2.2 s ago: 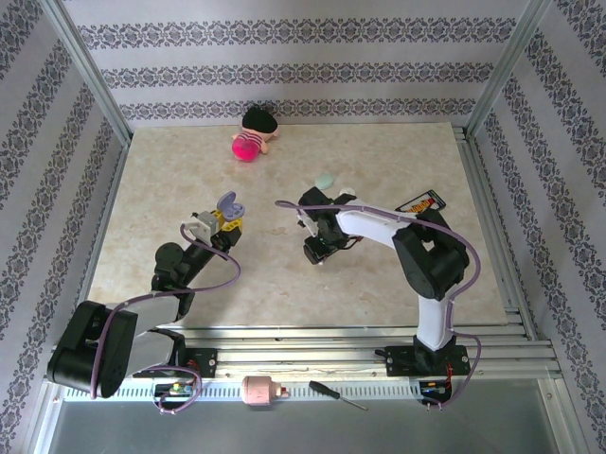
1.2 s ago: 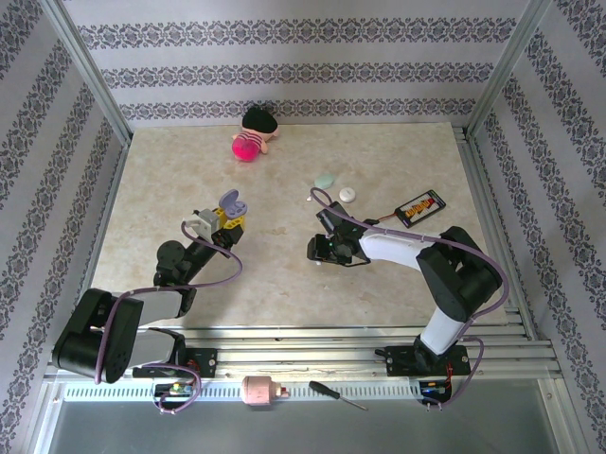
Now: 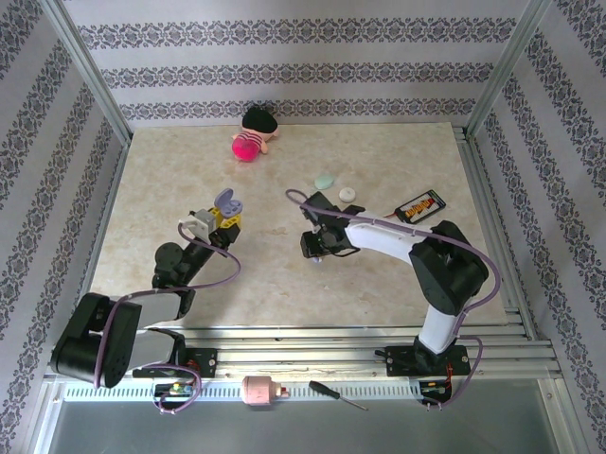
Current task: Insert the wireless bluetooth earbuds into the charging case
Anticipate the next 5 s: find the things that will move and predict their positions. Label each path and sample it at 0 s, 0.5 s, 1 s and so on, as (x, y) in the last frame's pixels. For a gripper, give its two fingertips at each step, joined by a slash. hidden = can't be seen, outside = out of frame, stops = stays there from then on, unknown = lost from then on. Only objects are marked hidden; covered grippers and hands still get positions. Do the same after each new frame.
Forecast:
purple charging case: (227, 203) (210, 200) (208, 201) (208, 201) (211, 202) (216, 204) (234, 210) (251, 216) (258, 219) stops
purple earbud: (317, 260) hidden hidden hidden hidden hidden hidden (260, 222) (253, 223) stops
robot's left gripper: (227, 208)/(236, 213) (209, 205)/(220, 209) (206, 206)/(217, 210) (208, 207)/(218, 211) (208, 208)/(218, 211) (215, 210)/(225, 214) (234, 214)/(242, 221) (253, 220)/(259, 229) (259, 222)/(265, 231) stops
robot's right gripper: (308, 250)/(320, 248) (315, 254)/(322, 248) (310, 258)/(315, 251) (312, 260)/(317, 254) (314, 261)/(318, 256) (315, 257)/(317, 254) (289, 229)/(292, 228) (261, 220)/(264, 219) (256, 222)/(258, 220) (254, 223)/(257, 222) (255, 218)/(265, 215)

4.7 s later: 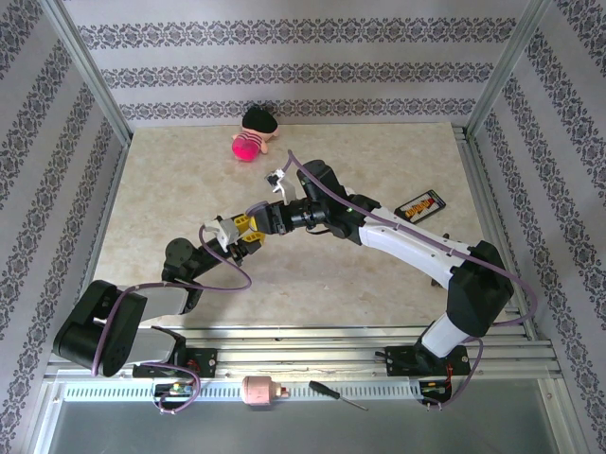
purple charging case: (258, 216) (260, 219) (262, 221) (262, 222) (262, 217) (264, 213) (265, 213) (282, 220) (317, 253) (326, 273) (328, 275)
robot's left gripper: (258, 219)/(265, 228) (258, 218)/(264, 228) (262, 223)/(267, 234) (260, 221)/(266, 231) (257, 213)/(264, 222) (265, 212)/(271, 222) (263, 210)/(270, 219) (256, 206)/(275, 232) (259, 223)/(277, 256) (265, 233)/(281, 265) (268, 234)/(283, 265)
robot's right gripper: (252, 222)/(257, 220) (261, 212)/(272, 206) (265, 200)/(281, 196) (266, 207)/(282, 204) (275, 207)/(286, 213) (269, 200)/(274, 211) (265, 207)/(268, 215) (280, 211)/(283, 215) (318, 248)/(324, 251) (320, 269)/(335, 274) (323, 218)/(349, 215)

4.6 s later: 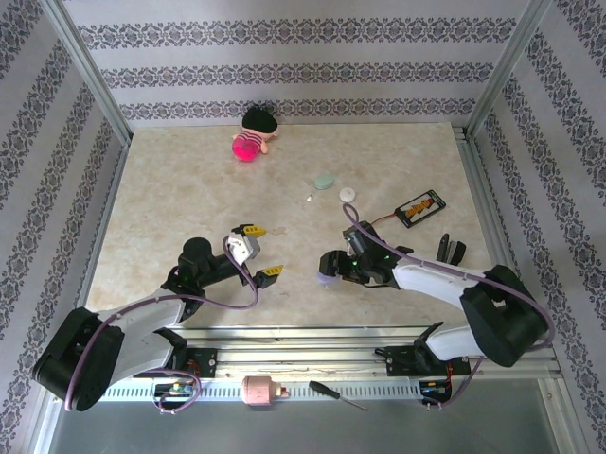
white charging case: (347, 195) hidden (347, 195) (347, 195) hidden hidden (327, 248) (327, 248) (328, 248) (329, 248) hidden
robot's left gripper: (266, 233)/(282, 265) (269, 234)/(284, 265) (272, 234)/(287, 265) (273, 233)/(288, 263) (275, 230)/(290, 261) (273, 226)/(289, 257) (274, 226)/(291, 255) (274, 226)/(290, 255) (272, 225)/(289, 255) (270, 223)/(288, 251) (276, 218)/(299, 239)
robot's right gripper: (323, 267)/(341, 271) (325, 210)/(350, 204) (336, 197)/(358, 185) (338, 201)/(354, 191) (342, 204)/(354, 197) (339, 242)/(352, 239) (319, 251)/(340, 249) (321, 243)/(346, 241) (316, 249)/(337, 242) (320, 243)/(332, 239) (311, 204)/(323, 203)

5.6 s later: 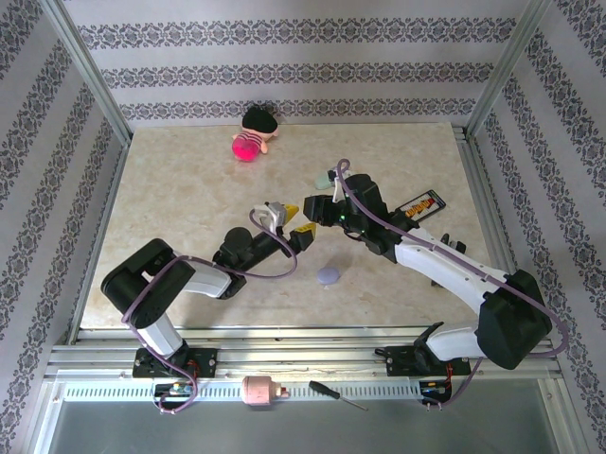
white charging case: hidden hidden hidden (314, 232) (313, 235) (313, 235) (313, 237) (313, 239) (313, 242) (311, 244) (310, 247)
robot's left gripper: (298, 209)/(314, 223) (309, 208)/(315, 214) (314, 222)/(316, 226) (314, 233)/(315, 240) (315, 236)/(316, 242) (315, 236)/(315, 242) (314, 233)/(316, 245) (315, 236)/(316, 250) (316, 244)/(316, 249) (316, 246)/(316, 251) (311, 249)/(311, 255)
robot's right gripper: (305, 203)/(316, 203) (304, 206)/(314, 205) (314, 207)/(329, 201) (322, 234)/(326, 221) (318, 237)/(321, 227) (318, 237)/(319, 233) (319, 240)/(319, 237) (320, 242)/(320, 240) (318, 242)/(319, 239) (316, 241)/(323, 224) (315, 227)/(325, 211)

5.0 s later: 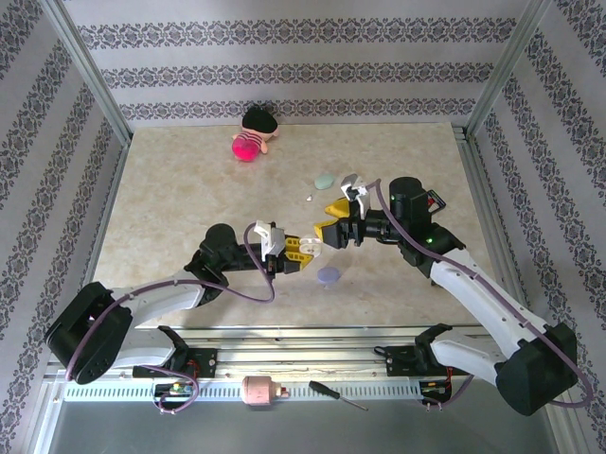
white charging case: (310, 247) (295, 250) (279, 240) (272, 234) (272, 235) (273, 235) (274, 233) (276, 233) (274, 232) (263, 231) (236, 233)
white earbud: (309, 198) (309, 198) (309, 198) (309, 198) hidden hidden hidden hidden (328, 237) hidden hidden
robot's left gripper: (310, 249)/(311, 255) (293, 252)/(295, 257) (277, 245)/(281, 250) (271, 238)/(275, 242) (273, 240)/(276, 244) (273, 239)/(276, 244) (274, 236)/(277, 241) (275, 237)/(278, 241) (275, 237)/(278, 241) (265, 234)/(269, 237) (236, 237)/(240, 239)
robot's right gripper: (315, 226)/(325, 211) (321, 196)/(341, 192) (316, 183)/(329, 183) (304, 187)/(312, 186) (308, 195)/(314, 195) (312, 210)/(315, 209) (323, 239)/(327, 237) (325, 242)/(334, 238) (334, 231)/(346, 228) (324, 235)/(334, 226) (326, 238)/(332, 228)

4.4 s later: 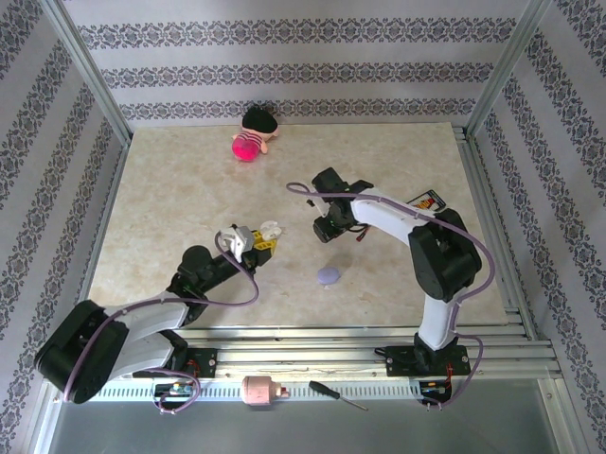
white charging case: (270, 231) (236, 233) (238, 236) (241, 240) (253, 235) (266, 230) (278, 224) stops
robot's left gripper: (271, 235)/(274, 239) (238, 236)/(243, 239) (239, 242)/(244, 244) (243, 245)/(247, 247) (250, 249)/(254, 252) (270, 244)/(273, 247) (280, 228)/(282, 232) stops
robot's right gripper: (324, 234)/(336, 227) (325, 238)/(333, 228) (326, 241)/(331, 231) (329, 241)/(332, 234) (327, 239)/(329, 235) (315, 218)/(319, 216) (291, 216)/(294, 213) (282, 219)/(285, 217) (280, 221)/(283, 219) (280, 225)/(283, 223) (277, 228)/(283, 223)

